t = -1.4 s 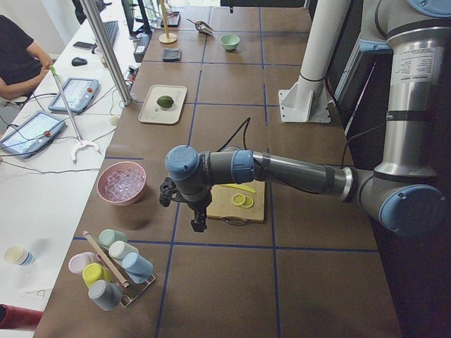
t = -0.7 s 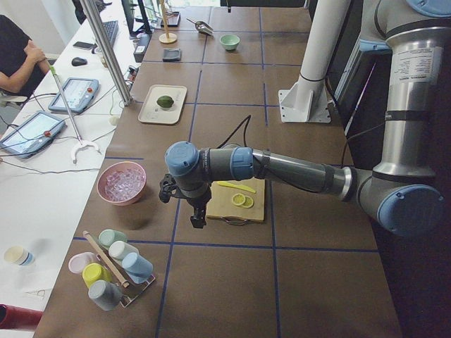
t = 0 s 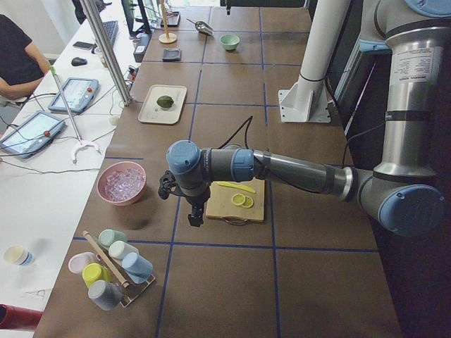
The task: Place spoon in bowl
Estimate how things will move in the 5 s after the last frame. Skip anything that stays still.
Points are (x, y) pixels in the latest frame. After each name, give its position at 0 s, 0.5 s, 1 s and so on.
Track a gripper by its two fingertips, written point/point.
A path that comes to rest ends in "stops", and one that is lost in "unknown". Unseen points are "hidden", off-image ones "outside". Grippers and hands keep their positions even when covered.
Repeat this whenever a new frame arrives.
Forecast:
green bowl: (230, 42) (230, 42) (230, 42) (228, 44) (225, 48) (223, 73) (222, 89) (221, 95) stops
robot's left gripper: (201, 222)/(207, 198) (198, 221)/(206, 198) (198, 219)/(205, 195) (198, 214)/(206, 191) (198, 214)/(206, 190) (199, 215)/(206, 191) (195, 214)/(204, 191) (194, 212)/(203, 189) (196, 210)/(205, 187) (200, 186)/(210, 166) (212, 172)/(222, 157)
robot's right gripper: (229, 16)/(228, 11) (228, 28)/(228, 22) (227, 40)/(227, 34) (227, 43)/(227, 40) (226, 44)/(226, 43) (227, 70)/(227, 70) (226, 89)/(226, 89) (225, 93)/(225, 92) (226, 94)/(227, 93) (222, 80)/(228, 76) (217, 54)/(223, 51)

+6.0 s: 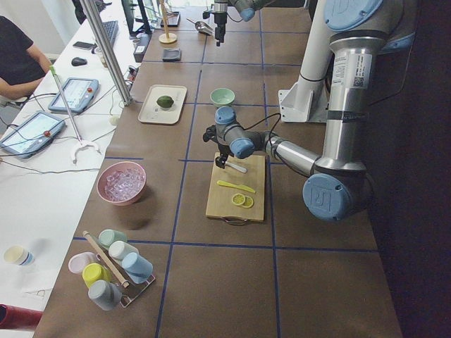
white spoon: (232, 165) (230, 158) (228, 151) (226, 142) (226, 125) (227, 108) (227, 94) (228, 99) stops
robot's left gripper: (223, 168)/(232, 157) (226, 169)/(232, 161) (229, 166)/(230, 164) (225, 140)/(226, 138) (228, 104)/(229, 102) (225, 94)/(225, 92) (225, 96)/(226, 94) (222, 98)/(225, 90) (209, 116)/(215, 105) (188, 159)/(198, 144) (181, 209)/(190, 187)
robot's right gripper: (218, 47)/(222, 44) (218, 47)/(221, 44) (217, 47)/(221, 43) (218, 46)/(222, 42) (218, 43)/(222, 39) (217, 41)/(221, 37) (217, 41)/(221, 37) (217, 40)/(221, 36) (218, 28)/(221, 23) (224, 10)/(223, 5) (230, 5)/outside

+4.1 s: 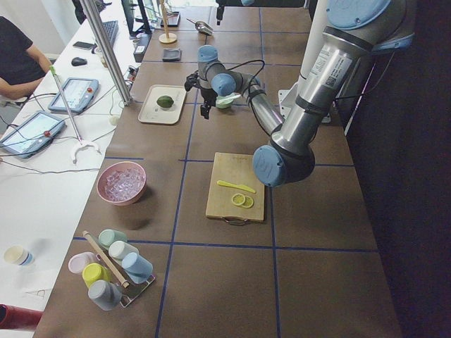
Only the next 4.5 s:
robot's left gripper: (207, 120)/(213, 109) (186, 166)/(197, 150) (182, 215)/(190, 191) (198, 244)/(201, 217) (206, 246)/(207, 220) (210, 255)/(213, 229) (214, 249)/(216, 223) (216, 251)/(219, 225) (216, 250)/(220, 224) (219, 246)/(223, 221)
robot's right gripper: (219, 25)/(221, 21) (225, 9)/(224, 3) (231, 5)/outside (233, 6)/(232, 1) (231, 7)/(230, 1) (230, 8)/(229, 2) stops

